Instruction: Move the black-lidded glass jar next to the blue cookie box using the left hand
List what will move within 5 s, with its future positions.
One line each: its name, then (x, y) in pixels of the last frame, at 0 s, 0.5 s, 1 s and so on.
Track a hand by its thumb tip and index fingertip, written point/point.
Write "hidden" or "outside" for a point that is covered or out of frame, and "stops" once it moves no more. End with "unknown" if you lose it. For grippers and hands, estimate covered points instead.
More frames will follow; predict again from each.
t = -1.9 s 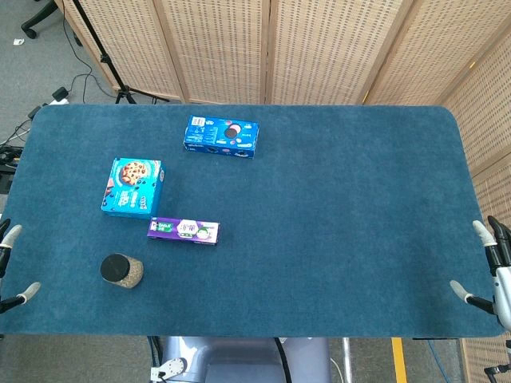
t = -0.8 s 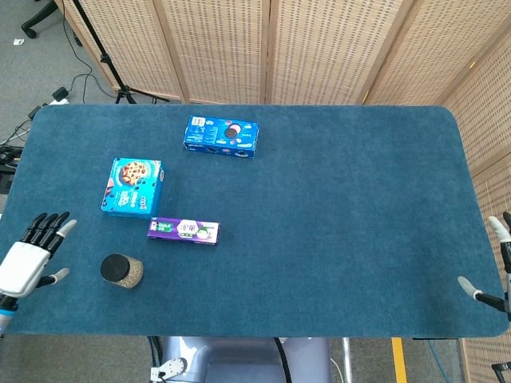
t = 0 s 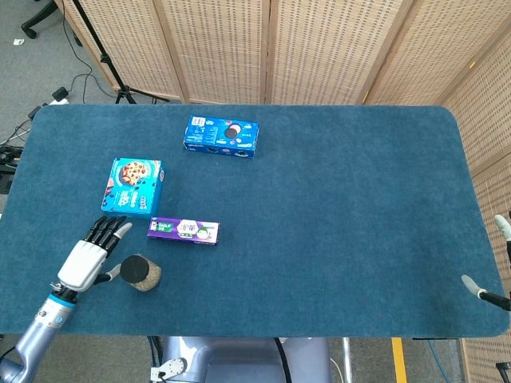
black-lidded glass jar: (141, 273) (170, 281) (188, 288) (193, 290) (193, 290) (193, 290) (210, 282) (231, 281) (240, 281) (245, 281) (246, 281)
left robot hand: (121, 266)/(131, 224) (152, 269)/(165, 225) (171, 271)/(187, 226) (158, 280)/(179, 237) (152, 300)/(178, 264) (175, 298)/(203, 267) (200, 280)/(229, 250) (220, 272)/(253, 243) (229, 268)/(265, 237) (231, 265)/(266, 232) (210, 262)/(246, 243)
right robot hand: (462, 276)/(496, 215) (466, 275)/(501, 214) (467, 275)/(502, 214) (465, 276)/(499, 215) (464, 277)/(498, 216) (469, 275)/(504, 215) (472, 273)/(509, 213) (472, 272)/(509, 212) (473, 272)/(509, 212) (472, 272)/(509, 212) (467, 273)/(502, 213)

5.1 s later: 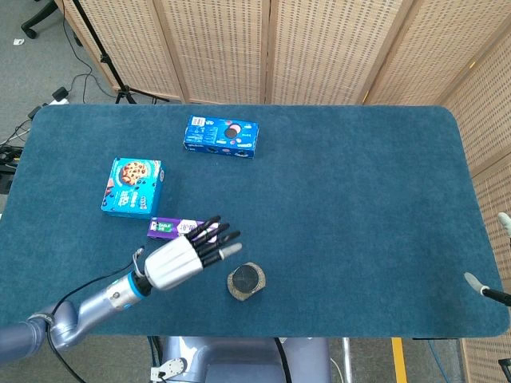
black-lidded glass jar: (246, 281) (246, 281) (246, 281) (246, 281) (254, 264) (258, 244) (252, 212) (251, 201) (240, 189) (223, 182) (199, 176)
left robot hand: (204, 262)/(241, 246) (209, 297)/(236, 302) (220, 305)/(249, 305) (230, 300)/(258, 298) (239, 279)/(268, 273) (243, 259)/(272, 250) (239, 228)/(266, 215) (239, 217)/(266, 202) (230, 206)/(255, 188) (215, 200)/(238, 180) (192, 194)/(215, 173)
right robot hand: (465, 274)/(500, 213) (466, 274)/(501, 213) (467, 273)/(503, 213) (468, 272)/(504, 212) (469, 271)/(504, 212) (471, 271)/(506, 211) (473, 271)/(509, 211) (477, 269)/(509, 210) stops

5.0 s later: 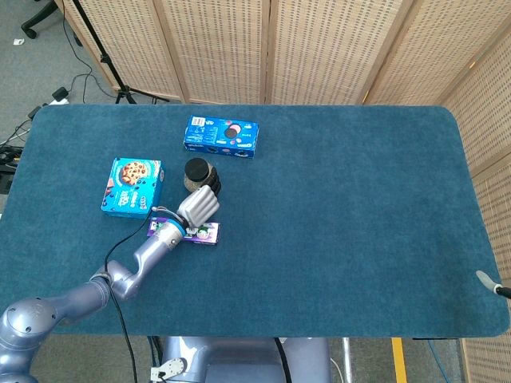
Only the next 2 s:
left robot hand: (192, 194)/(215, 173) (189, 192)/(212, 171) (211, 195)/(244, 187) (174, 191)/(193, 150) (121, 193)/(131, 141)

